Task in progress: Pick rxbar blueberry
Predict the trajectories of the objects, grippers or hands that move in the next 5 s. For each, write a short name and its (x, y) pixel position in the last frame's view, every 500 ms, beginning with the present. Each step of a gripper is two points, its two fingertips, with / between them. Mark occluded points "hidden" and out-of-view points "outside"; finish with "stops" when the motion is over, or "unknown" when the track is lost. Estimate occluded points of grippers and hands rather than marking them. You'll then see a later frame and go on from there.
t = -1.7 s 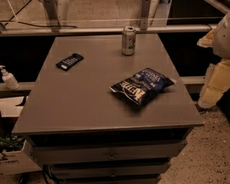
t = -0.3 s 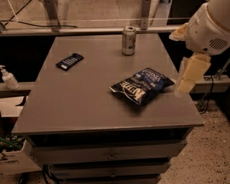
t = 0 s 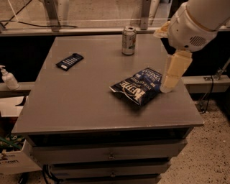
robot gripper: (165, 90)/(155, 35) (143, 85)/(128, 34) (131, 81)/(113, 34) (124, 77)/(102, 34) (116, 74)/(92, 34) (103, 73)/(78, 38) (97, 72)/(74, 40) (93, 71)/(71, 42) (89, 70)/(68, 43) (88, 70)/(67, 43) (87, 69)/(67, 45)

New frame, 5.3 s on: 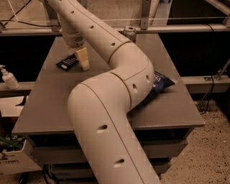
dark blue RXBAR snack bar: (70, 62) (70, 63) (70, 65) (72, 66) (77, 66) stops
robot gripper: (86, 69)/(67, 47) (84, 67)/(72, 56) (81, 64)/(75, 59) (82, 59)/(80, 57) (89, 54)/(86, 52) (89, 52)/(87, 50) (87, 54)/(84, 52) (84, 64)/(76, 54) (87, 74)/(66, 52) (87, 75)/(64, 50) (86, 77)/(66, 54)

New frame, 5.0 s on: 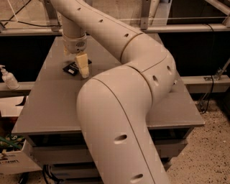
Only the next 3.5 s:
dark blue RXBAR snack bar: (77, 66) (78, 68) (78, 68) (78, 64) (80, 59) (83, 56) (85, 52) (85, 51)
robot gripper: (86, 77)/(66, 54) (84, 74)/(73, 62) (82, 70)/(75, 62) (82, 66)/(76, 58) (85, 62)/(79, 54) (87, 58)/(81, 50) (89, 55)/(83, 45) (90, 54)/(84, 44)

